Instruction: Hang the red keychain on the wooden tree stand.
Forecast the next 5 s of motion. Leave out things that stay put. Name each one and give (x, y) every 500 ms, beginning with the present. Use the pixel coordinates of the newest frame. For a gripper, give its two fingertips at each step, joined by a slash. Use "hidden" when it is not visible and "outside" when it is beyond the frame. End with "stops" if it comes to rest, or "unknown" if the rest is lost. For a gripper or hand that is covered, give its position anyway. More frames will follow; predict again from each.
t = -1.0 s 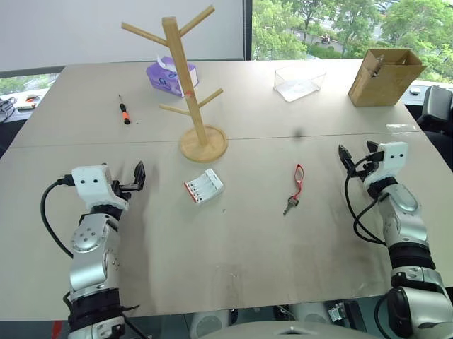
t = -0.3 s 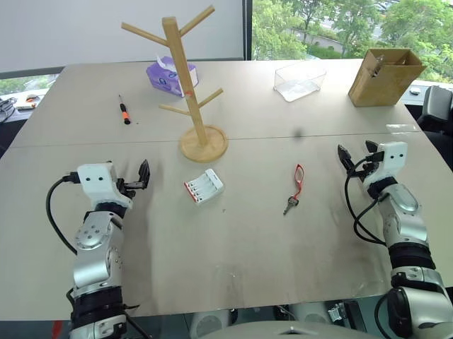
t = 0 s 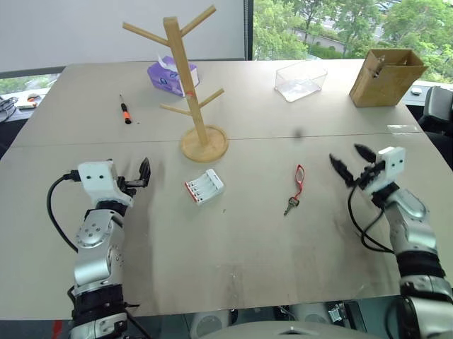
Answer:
white battery charger: (205, 186) (205, 186) (205, 186) (205, 186) (206, 186) (207, 185) (197, 171) (141, 152) (109, 137) (102, 134) (107, 138)
left gripper: (110, 159)/(147, 157) (138, 152)/(171, 156) (188, 169)/(207, 194) (194, 176)/(210, 202) (195, 178)/(211, 201) (196, 179)/(211, 201) (186, 171)/(203, 185) (130, 158)/(152, 161) (101, 143)/(123, 144) (90, 134)/(120, 133) (160, 145)/(189, 157)
right gripper: (330, 154)/(355, 145) (321, 243)/(321, 206) (321, 234)/(323, 199) (321, 232)/(324, 198) (320, 232)/(324, 198) (320, 231)/(324, 197) (316, 223)/(320, 187) (313, 204)/(318, 165) (308, 198)/(314, 160) (307, 197)/(312, 160) (309, 179)/(325, 155)

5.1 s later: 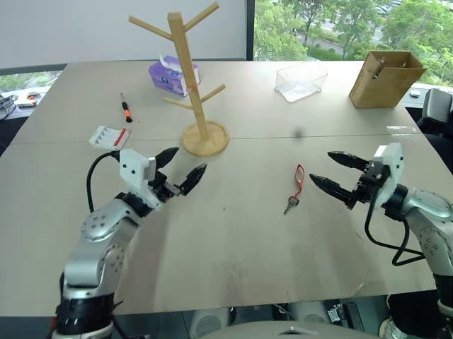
red keychain with keys: (296, 190) (296, 190) (296, 190) (296, 190) (296, 189) (295, 177) (273, 129) (233, 104) (208, 92) (197, 92) (192, 97)
left gripper: (178, 148)/(207, 164) (192, 171)/(217, 195) (200, 197)/(223, 227) (208, 219)/(227, 253) (207, 215)/(228, 248) (205, 206)/(228, 237) (183, 156)/(215, 177) (154, 118)/(192, 129) (151, 132)/(187, 140) stops
right gripper: (309, 174)/(328, 153) (299, 180)/(322, 165) (289, 186)/(314, 173) (280, 191)/(306, 181) (290, 191)/(303, 184) (296, 181)/(299, 176) (273, 134)/(276, 129) (238, 108)/(239, 101) (215, 96)/(217, 90) (204, 96)/(205, 90) (199, 98)/(201, 92)

